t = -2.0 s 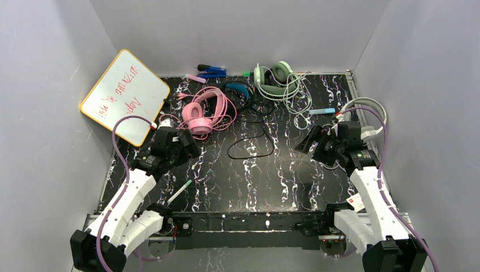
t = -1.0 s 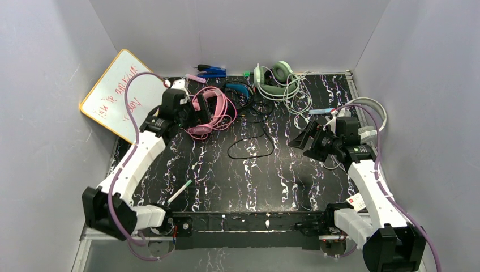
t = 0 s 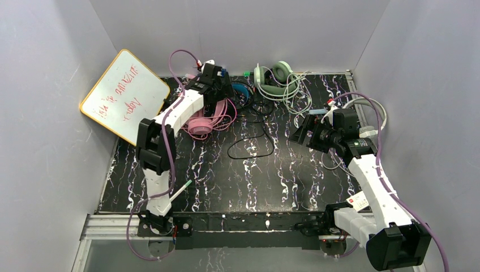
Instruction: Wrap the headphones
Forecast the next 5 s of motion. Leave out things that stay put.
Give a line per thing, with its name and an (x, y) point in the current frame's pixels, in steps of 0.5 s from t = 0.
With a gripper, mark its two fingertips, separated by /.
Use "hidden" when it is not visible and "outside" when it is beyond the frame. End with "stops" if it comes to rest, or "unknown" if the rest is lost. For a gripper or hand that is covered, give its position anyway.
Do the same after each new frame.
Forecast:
pink headphones with cable: (205, 113) (203, 109) (188, 98) (211, 116) (217, 133) (221, 137) (224, 135) (233, 136) (257, 148) (269, 163) (258, 160)
robot's left gripper: (213, 100)/(231, 95) (220, 96)/(221, 96) (204, 87)/(206, 86) (224, 100)/(225, 99) (226, 114)/(226, 113) (227, 122)/(227, 121) (227, 116)/(227, 115) (228, 120)/(229, 109) (192, 127)/(212, 115) (195, 150)/(214, 139) (209, 159)/(228, 151)
robot's right gripper: (290, 138)/(306, 144) (292, 134)/(310, 140) (285, 135)/(301, 140) (257, 143)/(268, 139) (256, 139)/(263, 133) (239, 146)/(243, 140) (219, 147)/(224, 138) (218, 141)/(218, 141) (244, 151)/(244, 151) (239, 165)/(255, 159) (249, 154)/(269, 149)

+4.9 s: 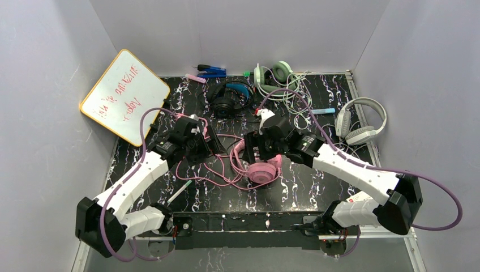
pink headphones with cable: (258, 160) (258, 160) (258, 160) (258, 160) (258, 160) (259, 161) (248, 131) (237, 100) (232, 75) (238, 69) (243, 62)
robot's left gripper: (207, 160)/(226, 151) (215, 151)/(237, 149) (222, 147)/(243, 149) (226, 148)/(244, 150) (232, 147)/(250, 151) (234, 150)/(236, 151) (228, 140)/(229, 141) (199, 120)/(201, 120) (207, 73)/(208, 73) (226, 71)/(227, 70) (225, 66)/(226, 65)
robot's right gripper: (243, 157)/(261, 151) (264, 145)/(285, 145) (265, 155)/(282, 154) (273, 159)/(282, 159) (273, 159)/(282, 159) (273, 159)/(282, 159) (269, 137)/(290, 136) (292, 125)/(314, 127) (266, 145)/(281, 134) (258, 153)/(268, 135) (254, 164)/(260, 148)

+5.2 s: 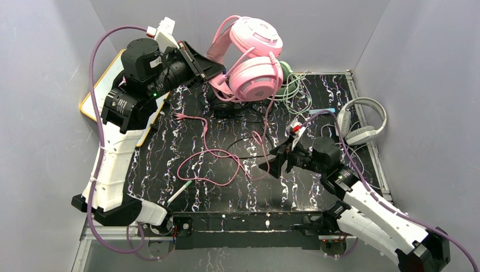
pink headphones with cable: (246, 59) (240, 68) (237, 68) (235, 67) (234, 66) (222, 59) (202, 69) (213, 82) (232, 94) (237, 94) (240, 100)
robot's left gripper: (223, 67)/(224, 66) (212, 73)/(213, 72) (208, 73)/(209, 72) (206, 74)/(207, 73) (203, 72)/(205, 71) (192, 68)/(193, 67) (182, 97)/(182, 96) (198, 107)/(198, 105) (214, 116)/(215, 115) (221, 119)/(221, 118) (225, 127)/(226, 125)
robot's right gripper: (259, 164)/(269, 152) (270, 164)/(285, 156) (272, 156)/(289, 149) (265, 159)/(274, 143) (259, 160)/(267, 150) (277, 156)/(277, 156) (298, 150)/(298, 150) (261, 149)/(277, 142) (252, 141)/(263, 126) (247, 132)/(256, 122) (255, 126)/(255, 126)

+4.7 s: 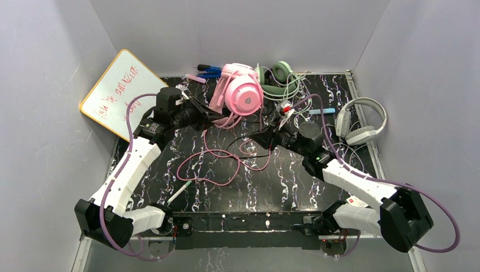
pink headphones with cable: (238, 93) (242, 104) (247, 105) (249, 94) (236, 75) (216, 66) (216, 71) (216, 73) (225, 72) (241, 79) (253, 88)
robot's left gripper: (222, 117)/(223, 116) (228, 128)/(228, 127) (233, 128)/(234, 126) (243, 122)/(244, 121) (240, 106)/(241, 105) (191, 97)/(192, 95) (191, 99)/(192, 97) (197, 100)/(198, 99) (207, 98)/(207, 97) (232, 105)/(232, 103) (246, 110)/(246, 109)
robot's right gripper: (250, 134)/(252, 132) (259, 117)/(259, 117) (257, 125)/(257, 125) (246, 144)/(246, 144) (236, 157)/(236, 157) (229, 172)/(229, 172) (242, 154)/(256, 144) (242, 132)/(256, 121) (238, 121)/(238, 121) (228, 127)/(228, 127) (232, 123)/(232, 123)

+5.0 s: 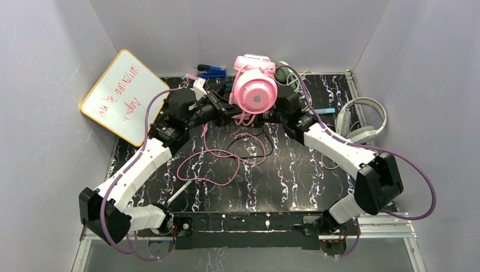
pink headphones with cable: (253, 88) (241, 82) (212, 76) (201, 86) (206, 112) (213, 143) (223, 151) (234, 161) (239, 166) (241, 158) (227, 136)
robot's left gripper: (246, 110)/(247, 109) (235, 103)/(235, 102) (184, 93)/(185, 92) (172, 99)/(173, 98) (172, 117)/(174, 117) (182, 134)/(183, 135) (199, 140)/(200, 140) (212, 147)/(214, 148) (222, 149)/(223, 149) (218, 146)/(219, 146) (199, 128)/(201, 128)
robot's right gripper: (233, 122)/(233, 122) (223, 152)/(223, 152) (221, 157)/(221, 157) (210, 158)/(210, 158) (220, 147)/(221, 146) (232, 139)/(233, 139) (243, 130)/(245, 129) (263, 120)/(266, 120) (262, 124)/(264, 124) (264, 118)/(266, 116) (272, 134)/(281, 132)

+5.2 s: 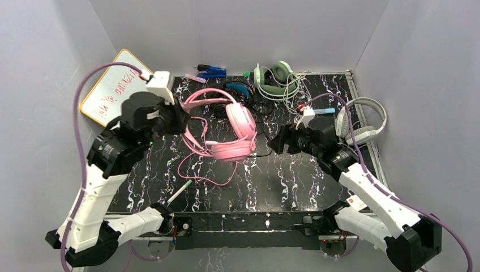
pink headphones with cable: (219, 125) (215, 95) (221, 89) (223, 102) (231, 120) (232, 114) (202, 84) (140, 30) (108, 43) (75, 56) (45, 63)
robot's left gripper: (188, 115)/(190, 115) (181, 87)/(183, 87) (190, 85)/(192, 84) (189, 105)/(190, 104) (201, 125)/(202, 125) (205, 123)/(206, 123) (192, 109)/(193, 108) (97, 57)/(99, 55) (38, 90)/(39, 88) (45, 93)/(46, 90) (11, 108)/(12, 105)
robot's right gripper: (268, 143)/(283, 140) (254, 150)/(261, 139) (249, 140)/(250, 138) (286, 106)/(286, 106) (269, 97)/(269, 97) (245, 124)/(245, 124) (247, 140)/(247, 140) (279, 108)/(281, 107) (274, 104)/(290, 102) (242, 144)/(254, 141) (236, 137)/(247, 137)

